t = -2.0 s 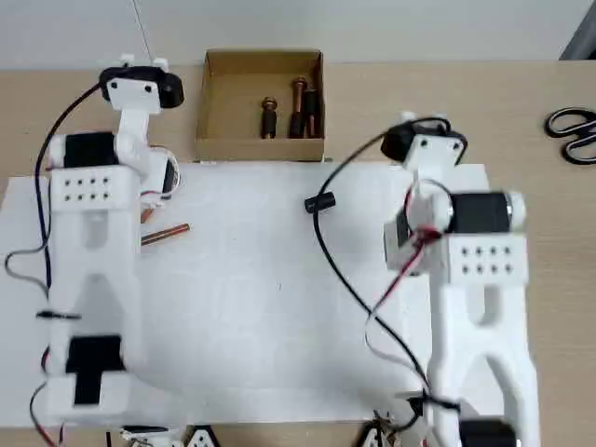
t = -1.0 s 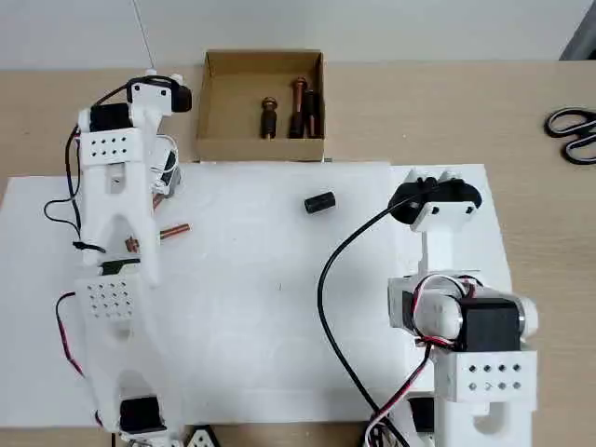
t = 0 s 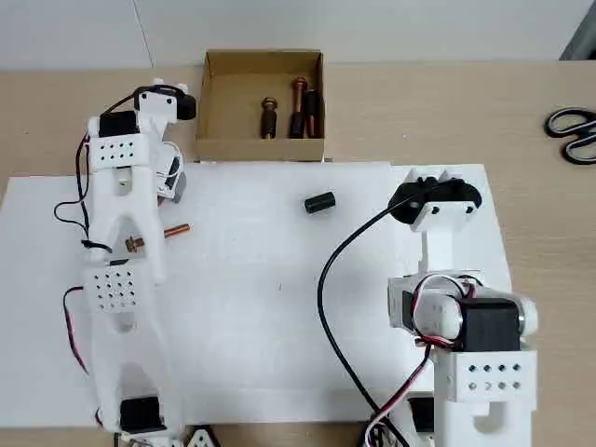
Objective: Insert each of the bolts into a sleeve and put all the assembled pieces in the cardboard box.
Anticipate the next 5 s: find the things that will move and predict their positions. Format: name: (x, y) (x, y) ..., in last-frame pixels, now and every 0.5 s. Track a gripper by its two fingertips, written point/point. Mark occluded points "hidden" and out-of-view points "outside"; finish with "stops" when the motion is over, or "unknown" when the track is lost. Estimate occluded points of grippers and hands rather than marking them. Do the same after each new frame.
copper bolt: (167, 192) hidden hidden hidden (185, 178) (169, 221) (193, 237) (227, 247) (246, 253) (245, 255) (255, 262)
black sleeve: hidden hidden hidden hidden hidden (361, 271) (331, 279) (293, 290) (270, 296) (272, 293) (275, 292)
left gripper: (161, 183)/(179, 199) (164, 184)/(178, 196) (167, 184)/(177, 193) (177, 170)/(190, 177) (182, 165)/(199, 170) (161, 208)/(182, 212) (180, 223)/(202, 225) (210, 233)/(232, 231) (228, 237)/(249, 233) (226, 241)/(248, 237) (236, 246)/(258, 243)
right gripper: (408, 298)/(425, 298) (408, 298)/(425, 298) (408, 298)/(425, 298) (409, 296)/(427, 293) (402, 291)/(421, 286) (360, 278)/(380, 270) (322, 284)/(341, 275) (285, 296)/(304, 285) (264, 304)/(281, 291) (265, 301)/(283, 288) (267, 299)/(285, 286)

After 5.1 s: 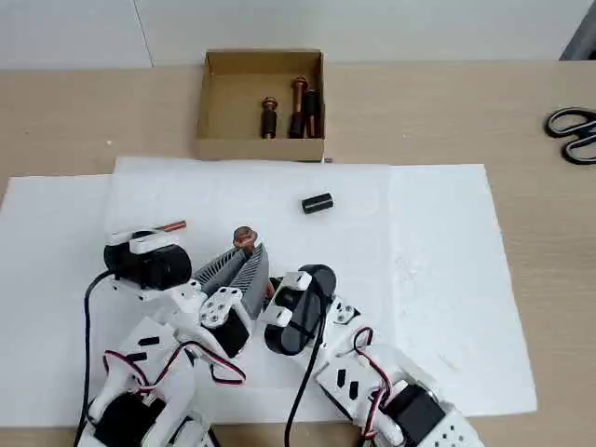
copper bolt: (257, 264) (254, 259) (257, 271) (263, 288) (266, 292) (277, 297) (277, 297) (304, 277) (358, 253) (352, 181) hidden
black sleeve: (276, 291) (269, 298) (272, 297) (277, 294) (277, 294) (277, 295) (277, 295) (302, 275) (356, 253) (350, 181) hidden
left gripper: (238, 247)/(261, 244) (235, 243)/(256, 240) (239, 256)/(262, 254) (246, 274)/(270, 273) (250, 277)/(274, 277) (260, 279)/(282, 290) (239, 272)/(270, 296) (177, 246)/(192, 251) stops
right gripper: (267, 299)/(285, 286) (263, 304)/(280, 291) (265, 303)/(283, 290) (269, 300)/(287, 287) (269, 300)/(287, 287) (270, 300)/(288, 287) (270, 300)/(288, 287) (293, 279)/(312, 267) (345, 253)/(366, 246) (339, 184)/(359, 175) (295, 87)/(314, 80)

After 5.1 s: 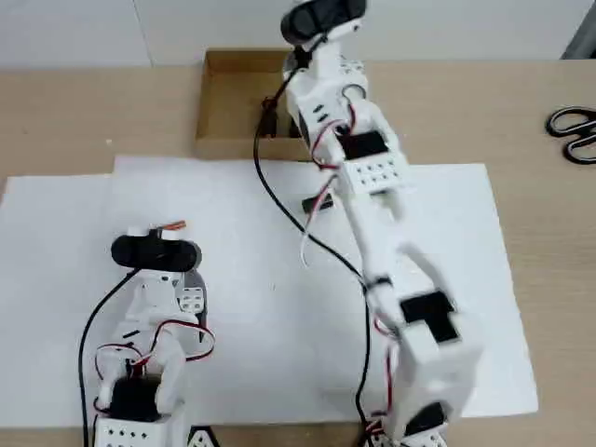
right gripper: (286, 68)/(304, 61) (276, 80)/(293, 74) (274, 90)/(291, 84) (275, 97)/(292, 91) (282, 106)/(303, 100) (288, 149)/(310, 151) (308, 188)/(329, 211) (308, 187)/(325, 213) (307, 189)/(323, 214) (308, 191)/(322, 212) (310, 192)/(319, 208)

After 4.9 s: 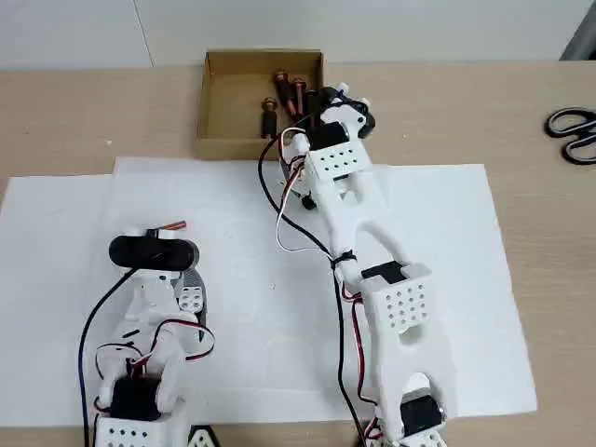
black sleeve: (317, 200) (316, 198) (321, 190) (370, 176) hidden hidden hidden hidden hidden hidden hidden
left gripper: (179, 246)/(194, 248) (179, 246)/(194, 248) (174, 244)/(190, 248) (156, 237)/(174, 242) (152, 232)/(169, 221) (145, 233)/(160, 208) (127, 254)/(139, 228) (127, 261)/(137, 228) (136, 253)/(142, 225) (138, 249)/(141, 221) (140, 245)/(139, 217)
right gripper: (309, 192)/(319, 209) (310, 190)/(319, 207) (316, 182)/(324, 199) (367, 172)/(378, 190) (383, 200)/(393, 217) (397, 230)/(408, 247) (410, 268)/(421, 284) (425, 285)/(436, 302) (425, 289)/(436, 306) stops

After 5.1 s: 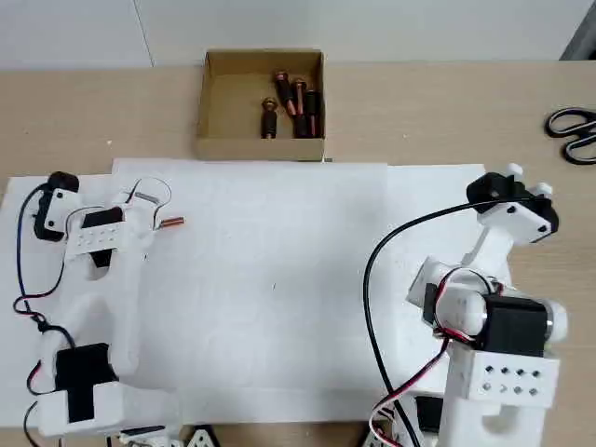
copper bolt: (152, 226) (150, 223) (148, 225) (153, 241) (144, 243) (152, 232) (163, 236) (172, 240) (178, 240) (180, 241) (175, 238)
left gripper: (141, 244)/(139, 216) (140, 234)/(138, 215) (137, 231)/(143, 215) (141, 248)/(153, 233) (136, 239)/(153, 239) (148, 226)/(163, 235) (159, 228)/(174, 239) (171, 231)/(186, 245) (180, 229)/(196, 244) (182, 229)/(195, 243) (177, 224)/(190, 235)

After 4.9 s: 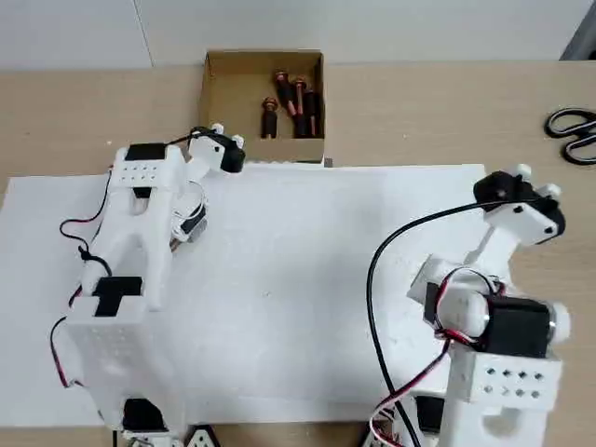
copper bolt: (179, 240) (160, 227) (142, 213) (135, 255) (195, 250) (244, 267) (256, 272) (261, 265) (265, 277) (270, 285) (277, 294)
black sleeve: hidden hidden (431, 280) (410, 265) (325, 266) (289, 295) (281, 299) (278, 299) (281, 299) (284, 296) (289, 293)
left gripper: (182, 227)/(194, 238) (160, 212)/(175, 220) (138, 197)/(156, 202) (116, 234)/(141, 228) (166, 234)/(190, 226) (215, 245)/(240, 239) (230, 247)/(255, 244) (234, 240)/(260, 237) (240, 253)/(266, 252) (245, 265)/(273, 266) (253, 270)/(282, 279)
right gripper: (425, 290)/(436, 306) (421, 289)/(439, 294) (418, 289)/(442, 281) (397, 274)/(421, 266) (316, 276)/(336, 264) (282, 304)/(300, 289) (274, 309)/(292, 293) (272, 308)/(290, 292) (272, 307)/(291, 292) (277, 304)/(294, 289) (281, 302)/(298, 286)

